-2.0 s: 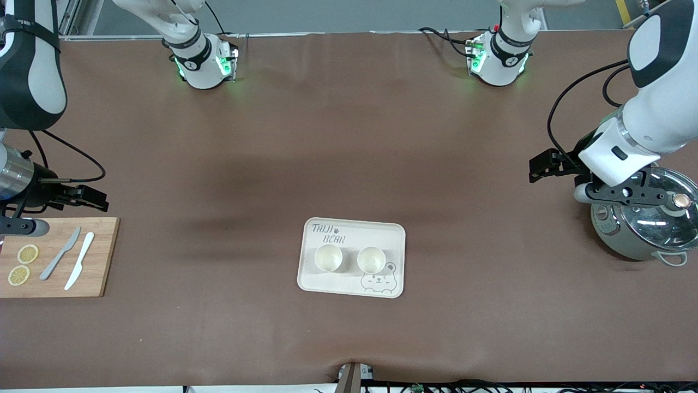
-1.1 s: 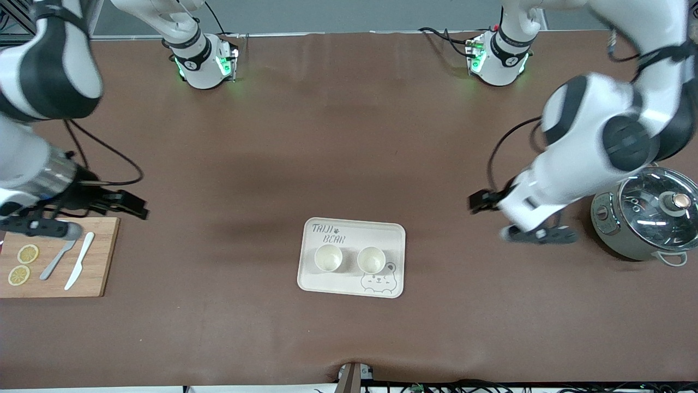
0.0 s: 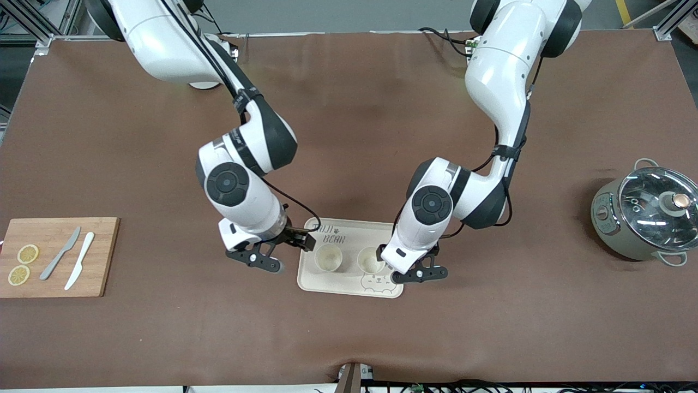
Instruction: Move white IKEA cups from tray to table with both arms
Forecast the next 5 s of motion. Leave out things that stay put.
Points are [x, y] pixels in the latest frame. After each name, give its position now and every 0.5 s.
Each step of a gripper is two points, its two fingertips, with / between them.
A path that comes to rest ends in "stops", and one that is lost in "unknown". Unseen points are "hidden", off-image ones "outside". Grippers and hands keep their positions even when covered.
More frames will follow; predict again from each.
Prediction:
white cup: [328, 259] [328, 259] [328, 259] [328, 259] [328, 259] [328, 259] [327, 258] [321, 258] [277, 261] [196, 255] [167, 251]
white cup: [372, 260] [372, 260] [372, 260] [372, 260] [371, 263] [369, 268] [402, 255] [457, 222] [481, 197] [475, 194] [479, 199]
robot's left gripper: [387, 260]/[418, 257] [376, 263]/[407, 260] [368, 264]/[399, 261] [366, 267]/[397, 265] [366, 269]/[396, 266] [374, 271]/[384, 269] [408, 255]/[409, 255] [485, 220]/[486, 219] [495, 197]/[496, 197] [484, 195]/[485, 195] [491, 200]/[492, 200]
robot's right gripper: [274, 238]/[305, 247] [285, 243]/[316, 251] [290, 248]/[320, 256] [297, 251]/[326, 257] [300, 250]/[330, 256] [301, 251]/[329, 256] [309, 255]/[320, 257] [314, 256]/[315, 257] [273, 258]/[274, 259] [173, 255]/[174, 255] [148, 254]/[149, 254]

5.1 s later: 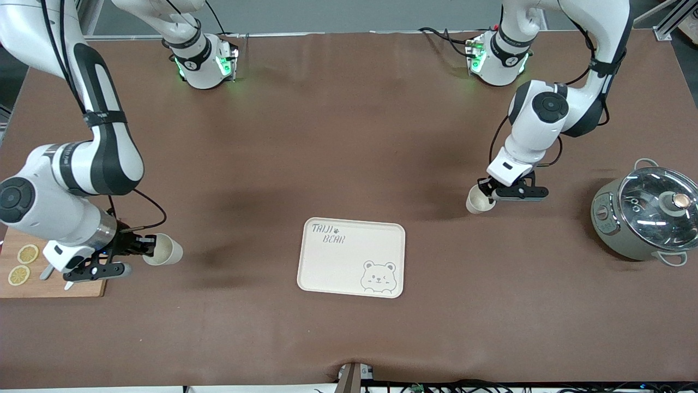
white cup: [164, 250] [171, 248] [178, 246] [181, 246] stops
robot's left gripper: [490, 202]/[492, 202] [487, 206]/[488, 206] [486, 208]/[487, 208] [479, 210]/[496, 210] [480, 211]/[512, 211] [513, 209]/[552, 207] [515, 222]/[556, 222] [546, 232]/[588, 230] [571, 218]/[615, 216] [596, 170]/[646, 173] [607, 142]/[658, 148]
robot's right gripper: [149, 253]/[150, 253] [159, 252]/[160, 251] [165, 250]/[166, 250] [169, 248]/[170, 247] [173, 248]/[174, 248] [170, 248]/[178, 247] [151, 246]/[180, 241] [89, 224]/[126, 219] [12, 153]/[59, 150] [28, 140]/[71, 140] [29, 140]/[72, 141]

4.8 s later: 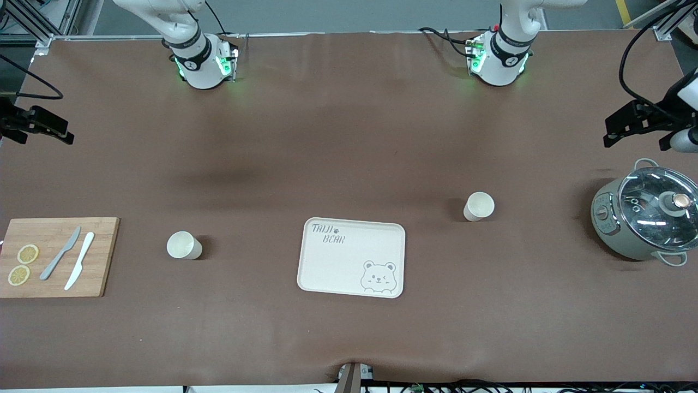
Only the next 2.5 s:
robot's left gripper: [607, 144]/[658, 148] [594, 143]/[644, 150] stops
robot's right gripper: [28, 140]/[71, 140] [20, 141]/[65, 141] [12, 154]/[59, 154] [6, 161]/[61, 160] [18, 159]/[70, 157] [22, 167]/[69, 168]

